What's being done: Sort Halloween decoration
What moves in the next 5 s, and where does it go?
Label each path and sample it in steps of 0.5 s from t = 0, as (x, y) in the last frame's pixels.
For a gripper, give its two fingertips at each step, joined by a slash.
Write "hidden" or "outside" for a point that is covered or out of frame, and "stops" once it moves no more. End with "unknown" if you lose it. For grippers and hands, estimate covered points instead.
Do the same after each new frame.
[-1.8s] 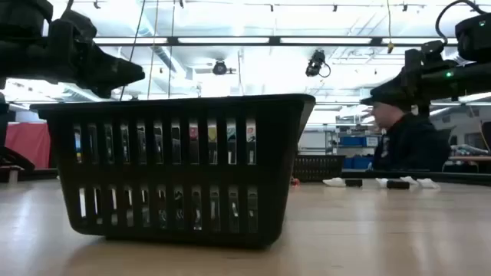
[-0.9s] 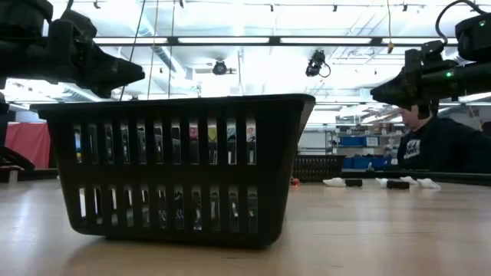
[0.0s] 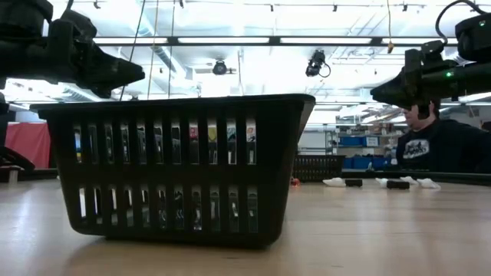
robot's left gripper: (144, 76)/(141, 71) (145, 68)/(142, 61) (144, 53)/(141, 43) (140, 32)/(136, 19) (154, 17)/(152, 6) (169, 44)/(169, 32) (180, 68)/(180, 58) (180, 69)/(179, 61) stops
robot's right gripper: (370, 94)/(372, 99) (370, 94)/(372, 99) (370, 81)/(372, 86) (371, 61)/(371, 69) (364, 26)/(362, 34) (347, 71)/(348, 77) (373, 131)/(371, 134) (357, 162)/(358, 160) (350, 187)/(354, 183) (347, 189)/(353, 188) (353, 191)/(355, 191)

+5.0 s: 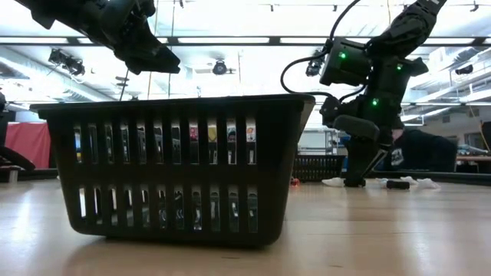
small black decoration: (353, 182) (336, 167) (319, 151) (305, 139) hidden hidden hidden hidden hidden hidden hidden
robot's right gripper: (353, 191)/(355, 191) (345, 179)/(347, 179) (308, 147)/(309, 148) (300, 146)/(301, 146) (287, 171)/(288, 171) (288, 175)/(291, 176) (290, 150)/(296, 151) (308, 103)/(314, 106) (349, 121)/(352, 126) (388, 153)/(388, 155) (398, 180)/(396, 181)

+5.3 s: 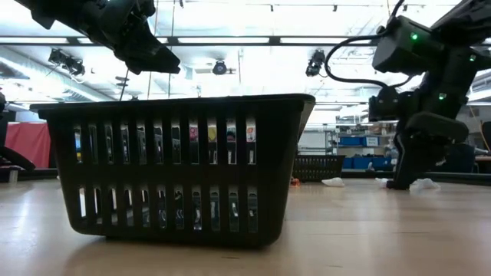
small black decoration: (398, 185) (396, 185) (388, 179) (349, 152) (298, 143) hidden hidden hidden hidden hidden hidden
robot's left gripper: (179, 70)/(178, 63) (179, 70)/(178, 63) (179, 70)/(178, 63) (179, 70)/(178, 63) (179, 71)/(178, 63) (178, 71)/(178, 63) (178, 71)/(178, 63) (178, 71)/(178, 63) (178, 71)/(178, 63) (177, 93)/(173, 85) (201, 119)/(197, 116)
robot's right gripper: (402, 198)/(399, 195) (403, 198)/(402, 196) (395, 185)/(393, 185) (344, 150)/(343, 151) (291, 146)/(292, 145) (297, 175)/(298, 175) (299, 178)/(301, 178) (297, 160)/(302, 161) (302, 124)/(307, 125) (319, 108)/(325, 110) (332, 109)/(338, 110)

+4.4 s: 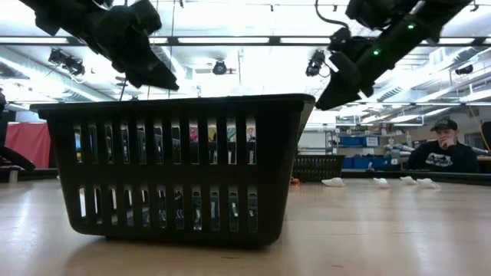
robot's left gripper: (177, 89)/(175, 81) (195, 110)/(191, 106) (221, 152)/(214, 153) (229, 175)/(218, 177) (227, 187)/(218, 189) (226, 189)/(224, 190) (229, 184)/(226, 184) (224, 180)/(221, 180) (215, 160)/(213, 159) (216, 121)/(215, 120) (195, 137)/(194, 137)
robot's right gripper: (315, 107)/(321, 109) (330, 109)/(336, 110) (334, 109)/(340, 110) (334, 110)/(340, 110) (334, 109)/(340, 110) stops

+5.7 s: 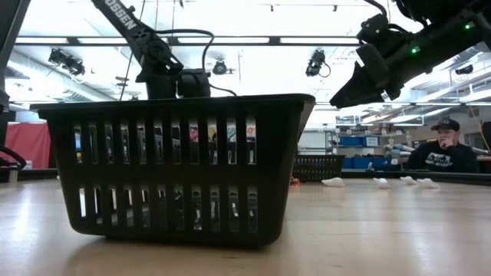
robot's left gripper: (174, 171)/(174, 172) (172, 170)/(173, 172) (206, 139)/(206, 140) (235, 154)/(232, 153) (244, 176)/(240, 176) (242, 183)/(237, 185) (235, 185)/(232, 186) (234, 185)/(232, 186) (236, 177)/(234, 177) (235, 157)/(232, 157) (208, 133)/(207, 134)

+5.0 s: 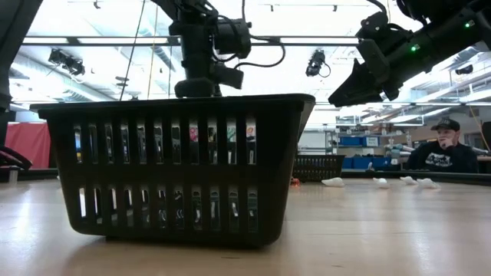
robot's left gripper: (208, 133)/(207, 134) (190, 154)/(189, 155) (186, 174)/(186, 175) (188, 173)/(188, 175) (186, 146)/(187, 146) (132, 141)/(131, 142) (70, 166)/(57, 168) (78, 170)/(66, 173) (116, 150)/(106, 150) (130, 172)/(118, 174) (140, 182)/(124, 187)
robot's right gripper: (328, 102)/(334, 105) (328, 102)/(334, 105) (328, 102)/(334, 105) (328, 102)/(334, 105) (328, 101)/(334, 105) (328, 100)/(333, 104) (327, 98)/(332, 102) (325, 95)/(330, 100) stops

